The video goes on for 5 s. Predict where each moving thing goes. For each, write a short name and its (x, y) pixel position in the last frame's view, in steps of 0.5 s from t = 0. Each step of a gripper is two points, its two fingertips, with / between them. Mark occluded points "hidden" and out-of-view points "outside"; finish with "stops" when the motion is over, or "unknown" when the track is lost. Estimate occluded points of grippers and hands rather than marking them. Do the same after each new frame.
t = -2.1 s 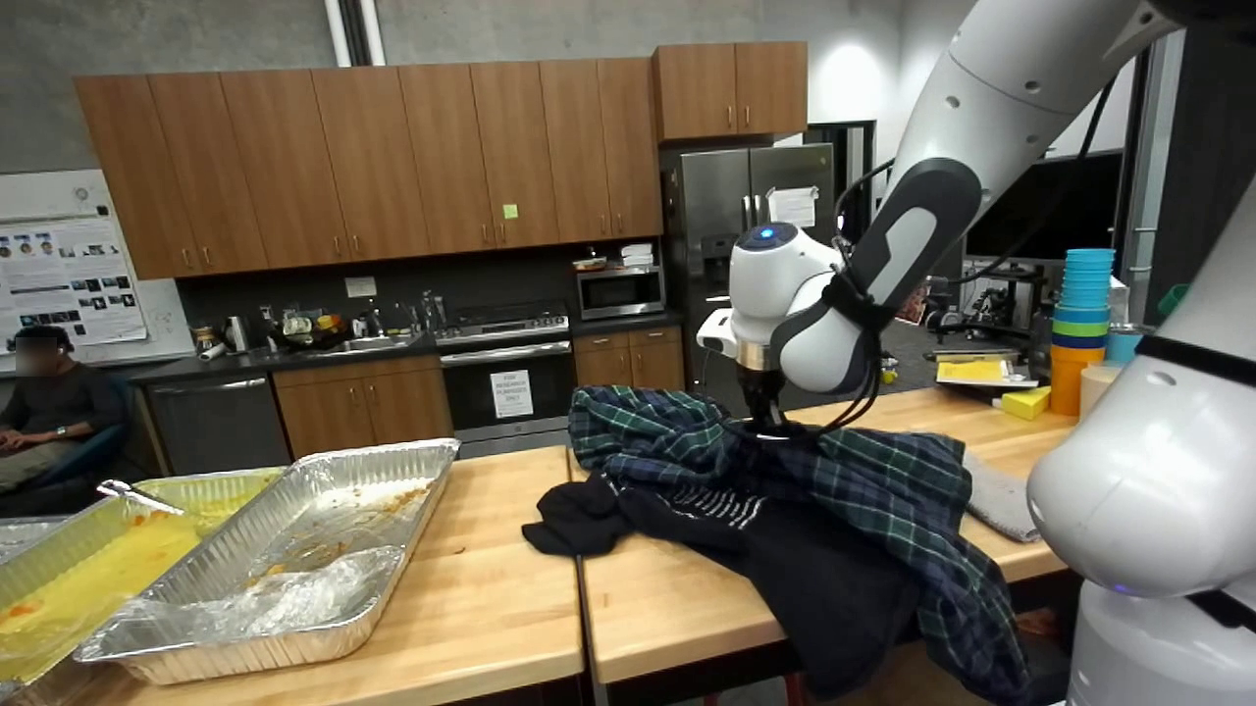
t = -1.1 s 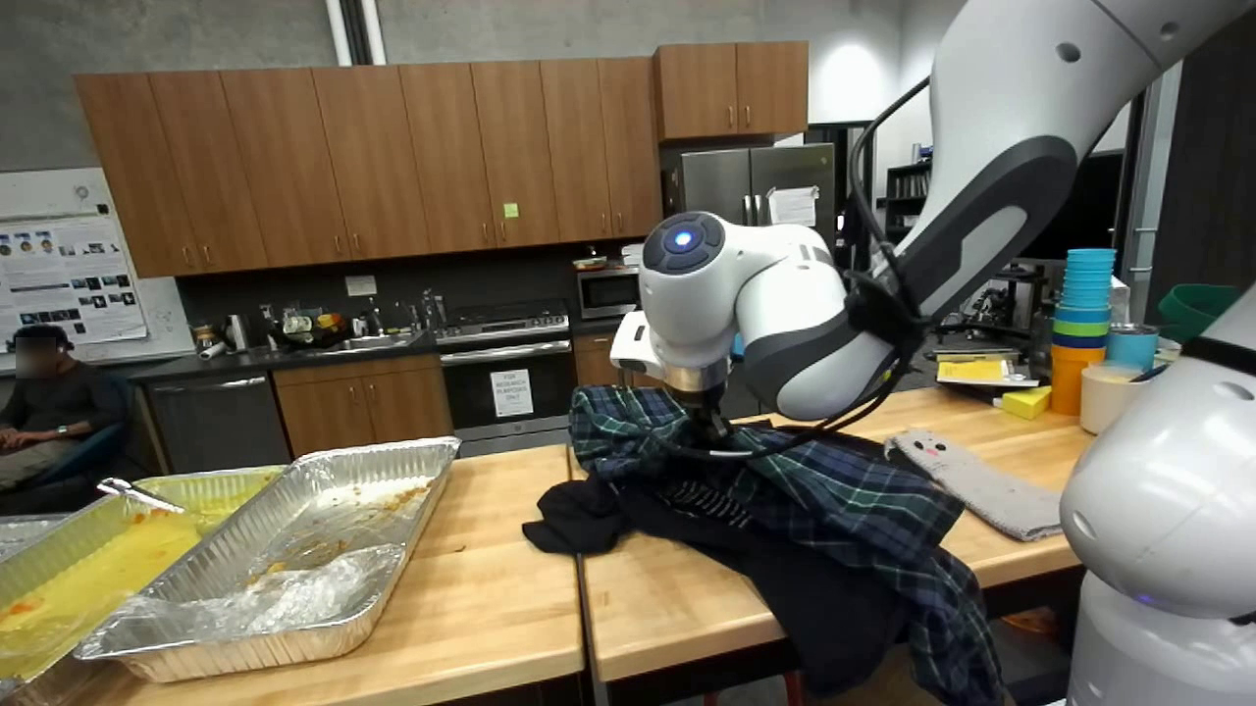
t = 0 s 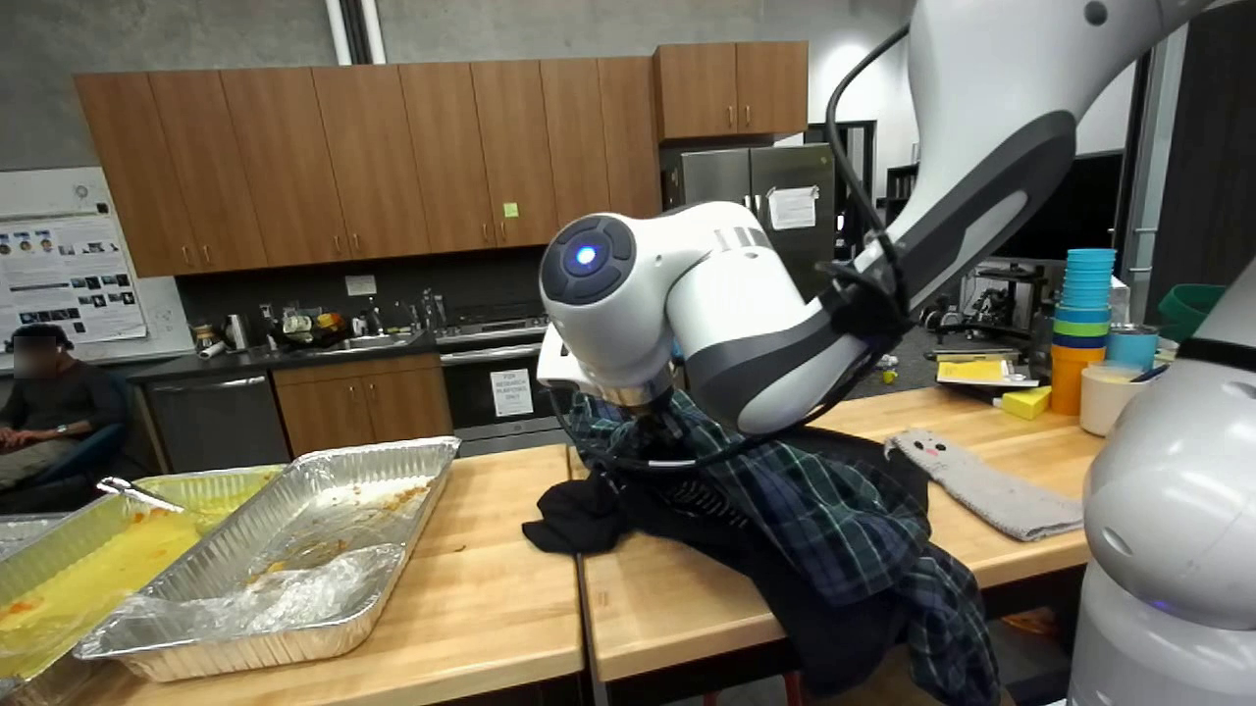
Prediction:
gripper: (655, 420)/(656, 421) (612, 436)/(613, 437) (595, 459)/(601, 465) (597, 440)/(622, 472) (664, 394)/(681, 445) (704, 369)/(713, 420) (675, 355)/(685, 409) (659, 333)/(663, 390) (727, 310)/(710, 357) (796, 341)/(767, 370) (803, 374)/(774, 393)

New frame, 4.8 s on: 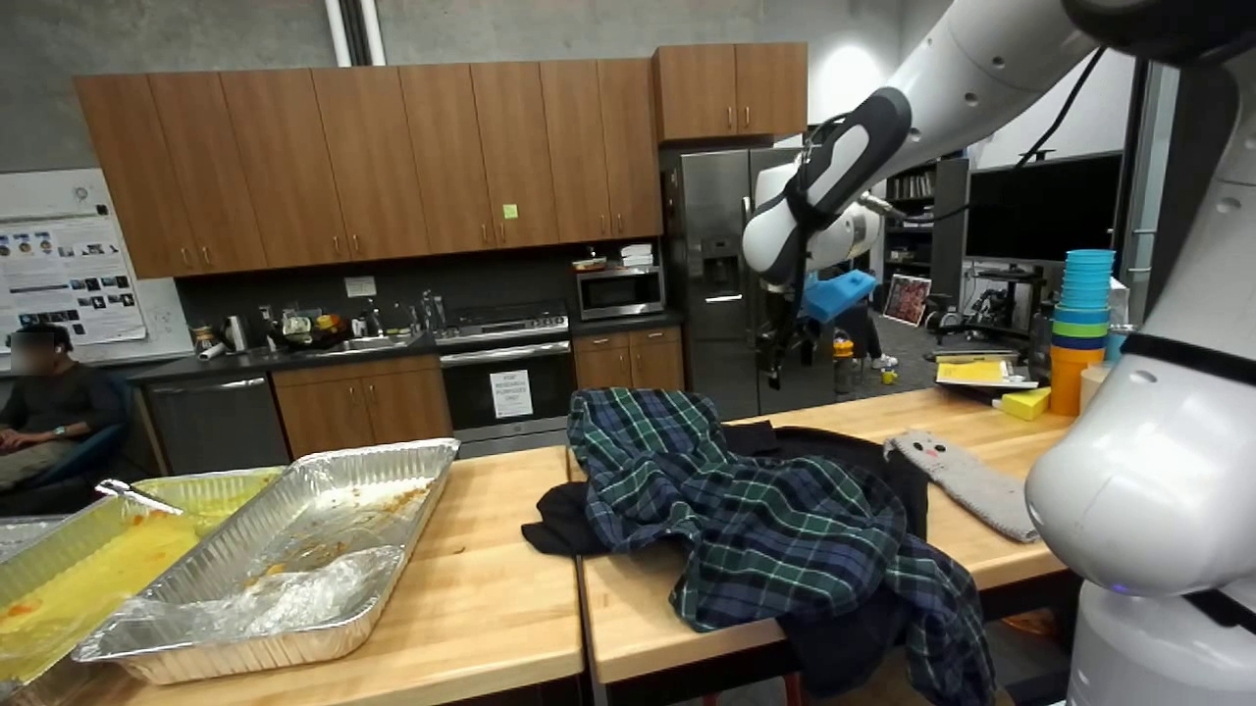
gripper: (806, 367)/(777, 389) (799, 377)/(770, 394) (773, 379)/(746, 397) (738, 401)/(713, 422) (740, 435)/(716, 455) (744, 426)/(719, 447) (765, 411)/(740, 434) (795, 425)/(768, 446) (781, 440)/(753, 460) (766, 446)/(740, 466) (751, 438)/(724, 456)

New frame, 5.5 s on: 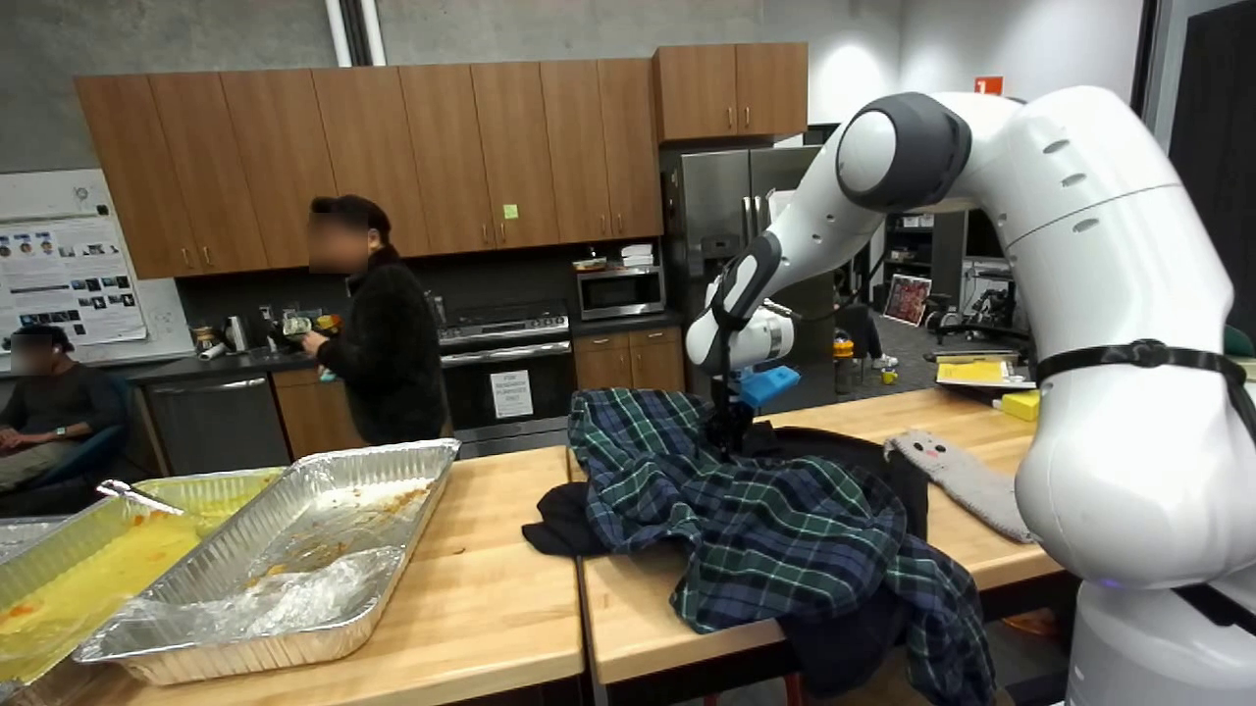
gripper: (737, 451)/(724, 460) (729, 457)/(727, 459) (737, 447)/(735, 449) (795, 411)/(793, 413) (865, 397)/(861, 398) (909, 397)/(905, 399) (912, 393)/(888, 404) (870, 372)/(844, 400) (836, 348)/(820, 381) (806, 327)/(794, 356) (776, 328)/(767, 354)

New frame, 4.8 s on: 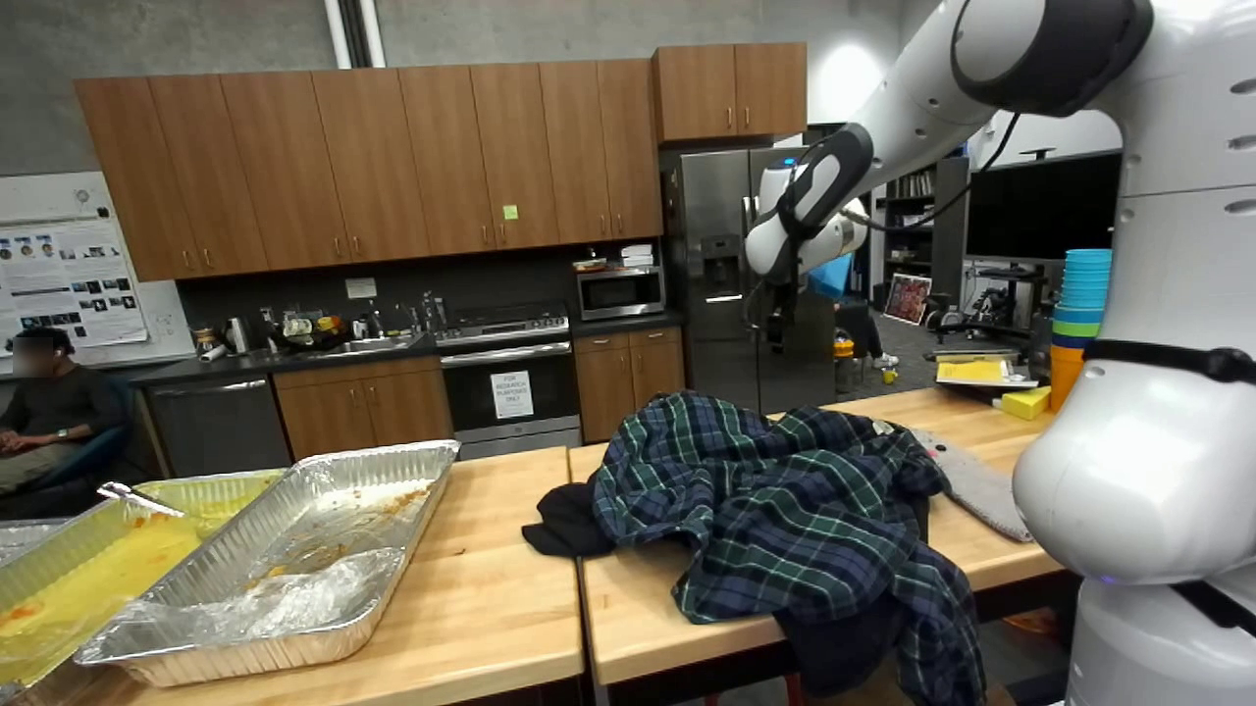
gripper: (788, 325)/(779, 352) (753, 345)/(746, 369) (722, 377)/(717, 398) (732, 373)/(726, 393) (732, 370)/(726, 388) (721, 398)/(715, 414) (710, 419)/(707, 428) (699, 411)/(698, 412) (687, 443)/(687, 445) (694, 456)/(695, 468) (713, 400)/(709, 427)

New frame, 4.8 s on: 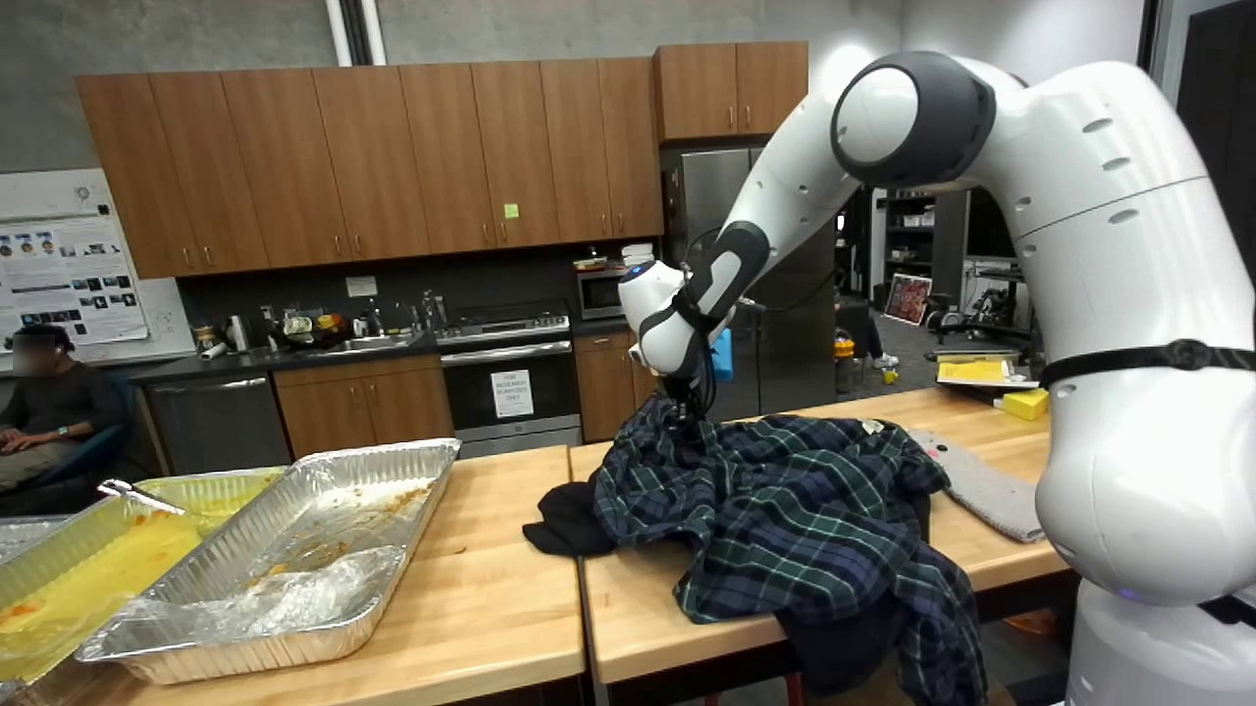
gripper: (702, 426)/(701, 448) (733, 378)/(725, 406) (741, 388)/(720, 403) (743, 370)/(717, 381) (726, 378)/(699, 389) (708, 400)/(681, 409) (711, 423)/(685, 431) (705, 437)/(694, 441) (704, 425)/(702, 425) (721, 385)/(719, 385) (744, 347)/(743, 347)

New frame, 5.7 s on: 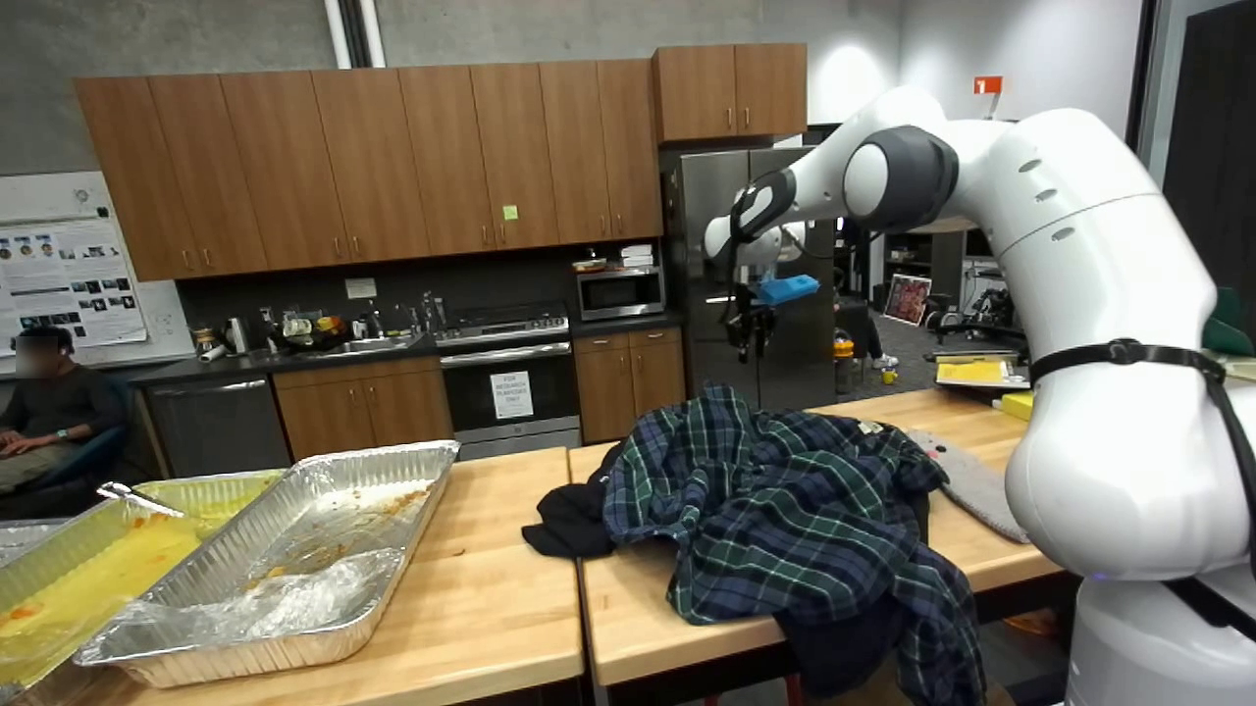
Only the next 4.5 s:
gripper: (760, 355)/(745, 361) (777, 376)/(754, 396) (783, 381)/(763, 409) (761, 384)/(746, 419) (704, 363)/(690, 402) (679, 358)/(666, 397) (679, 358)/(665, 397) (679, 358)/(666, 397) (666, 362)/(653, 401) (596, 391)/(587, 428)

